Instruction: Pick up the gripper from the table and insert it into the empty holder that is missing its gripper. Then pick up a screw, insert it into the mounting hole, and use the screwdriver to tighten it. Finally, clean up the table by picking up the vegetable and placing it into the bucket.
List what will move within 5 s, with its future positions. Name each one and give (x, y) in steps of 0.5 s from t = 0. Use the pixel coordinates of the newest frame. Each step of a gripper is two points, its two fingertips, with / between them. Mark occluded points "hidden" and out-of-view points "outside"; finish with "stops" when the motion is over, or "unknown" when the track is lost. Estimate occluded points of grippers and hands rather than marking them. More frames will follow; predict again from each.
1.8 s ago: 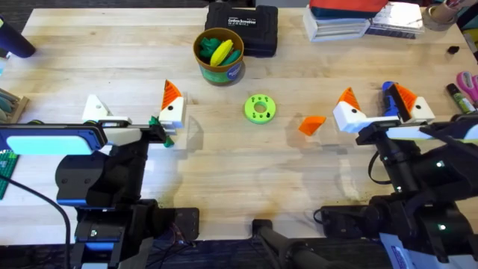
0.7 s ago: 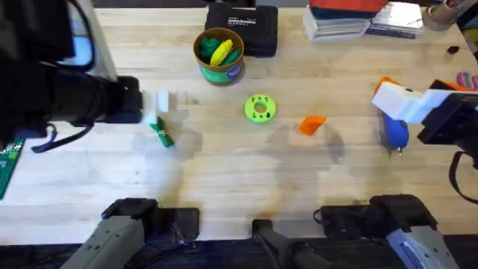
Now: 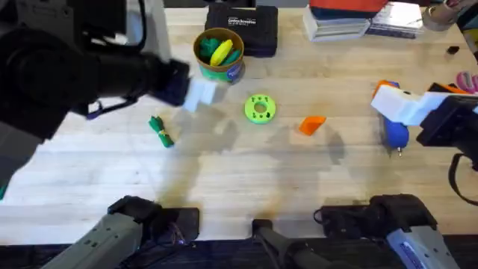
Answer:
orange gripper finger: (311, 125) (311, 125) (311, 125) (311, 125) (311, 125) (311, 125) (311, 125) (311, 125) (311, 125) (311, 126) (294, 81)
left gripper: (193, 67)/(213, 93) (228, 46)/(270, 72) (205, 68)/(266, 112) (192, 91)/(255, 130) (191, 97)/(252, 133) (191, 97)/(252, 133) stops
right gripper: (381, 81)/(433, 83) (381, 81)/(433, 83) (381, 81)/(433, 83) (381, 81)/(433, 83) (381, 81)/(433, 83) (384, 79)/(435, 82) (354, 99)/(396, 96) (308, 126)/(340, 109) (305, 134)/(326, 116) (309, 129)/(316, 122) (294, 84)/(298, 79)

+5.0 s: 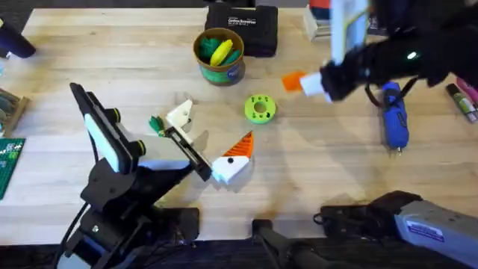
orange gripper finger: (294, 81) (239, 105) (221, 112) (213, 114) (211, 115) (210, 115) stops
left gripper: (191, 101)/(252, 131) (191, 101)/(252, 131) (191, 101)/(252, 131) (197, 102)/(256, 137) (200, 103)/(258, 141) (201, 104)/(258, 143) (198, 103)/(257, 139) (197, 103)/(256, 138) (196, 103)/(255, 137) (209, 105)/(256, 138) (226, 108)/(257, 140)
right gripper: (294, 84)/(298, 79) (237, 107)/(241, 109) (219, 113)/(223, 116) (213, 112)/(218, 117) (212, 112)/(217, 118) (210, 113)/(215, 119) (203, 113)/(208, 120) (201, 112)/(207, 120) (200, 111)/(205, 120) (200, 108)/(209, 121) (202, 101)/(217, 120)

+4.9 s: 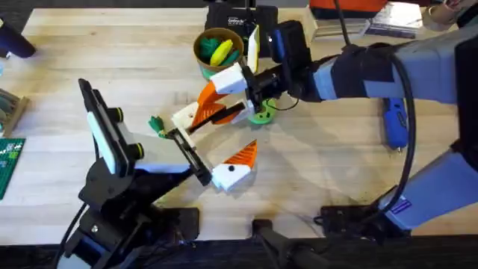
lime green screw holder ring: (260, 108) (260, 108) (260, 108) (260, 108) (260, 108) (264, 107) (270, 105) (276, 104) stops
left gripper: (226, 107)/(257, 139) (230, 111)/(259, 144) (234, 114)/(262, 149) stops
right gripper: (199, 104)/(214, 123) (214, 92)/(233, 108) (228, 80)/(252, 93) (255, 109)/(277, 105) (261, 117)/(274, 111) (267, 113)/(277, 108) (275, 108)/(282, 104) (282, 102)/(286, 99) (245, 94)/(249, 91) (205, 105)/(208, 104) (202, 111)/(206, 109)

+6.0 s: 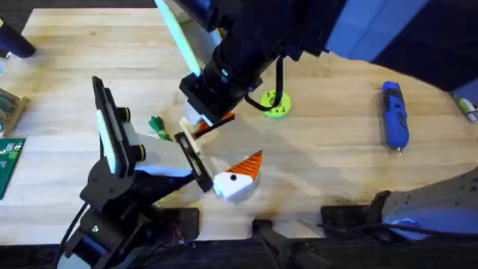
orange gripper finger: (213, 120) (213, 120) (213, 120) (218, 127) (223, 135) stops
small black screw: hidden hidden (199, 120) (203, 127) (207, 135) stops
left gripper: (235, 116)/(262, 150) (235, 115)/(262, 149) (235, 115)/(262, 150) (239, 122)/(256, 142) (244, 129)/(250, 134) (245, 129)/(249, 133) stops
right gripper: (197, 122)/(201, 120) (193, 124)/(190, 110) (216, 117)/(226, 88) (267, 143)/(283, 105) (318, 167)/(340, 124) (340, 141)/(370, 113) (362, 116)/(400, 103) (378, 97)/(421, 96) (372, 103)/(409, 104) (374, 103)/(403, 104) (383, 97)/(405, 101)

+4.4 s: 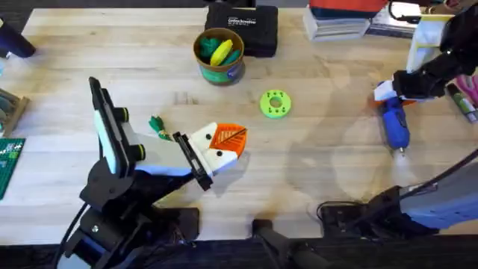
blue electric screwdriver: (394, 117) (391, 114) (395, 81) (374, 46) (325, 41) (257, 42) (207, 48) (194, 58) (195, 63) (196, 69) (196, 70)
right gripper: (373, 104)/(404, 104) (379, 102)/(401, 105) (389, 60)/(409, 63) (375, 15)/(392, 14) (325, 11)/(344, 4) (245, 13)/(269, 0) (188, 30)/(210, 8) (174, 60)/(192, 23) (175, 63)/(191, 31) (176, 69)/(190, 37) (176, 70)/(190, 39)

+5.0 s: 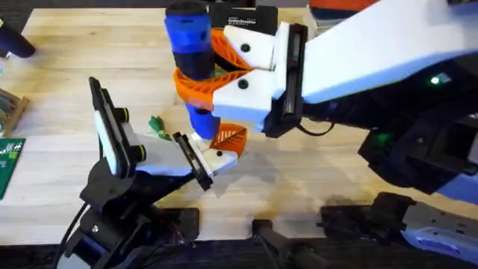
orange gripper finger: (225, 134) (225, 134) (225, 134) (225, 134) (225, 134) (221, 132) (201, 120) (182, 107) (166, 97) hidden (180, 111)
small black screw: hidden hidden (208, 137) (208, 137) (208, 137) (204, 134) (184, 121) (163, 109) (147, 99) hidden hidden
blue electric screwdriver: (196, 70) (196, 70) (206, 30) hidden hidden hidden hidden hidden hidden hidden hidden
left gripper: (246, 128)/(247, 129) (246, 128)/(247, 129) (245, 127)/(246, 129) (245, 127)/(246, 129) (245, 127)/(246, 129) (241, 124)/(245, 127) (222, 112)/(240, 120) (202, 99)/(235, 114) (182, 86)/(223, 104) (165, 84)/(180, 95) (178, 119)/(141, 139)
right gripper: (176, 70)/(190, 39) (176, 70)/(190, 39) (184, 16)/(211, 0) (238, 42)/(259, 28) (291, 67)/(307, 56) (331, 86)/(345, 76) (319, 80)/(343, 67) (307, 73)/(340, 58) (297, 68)/(338, 51) stops

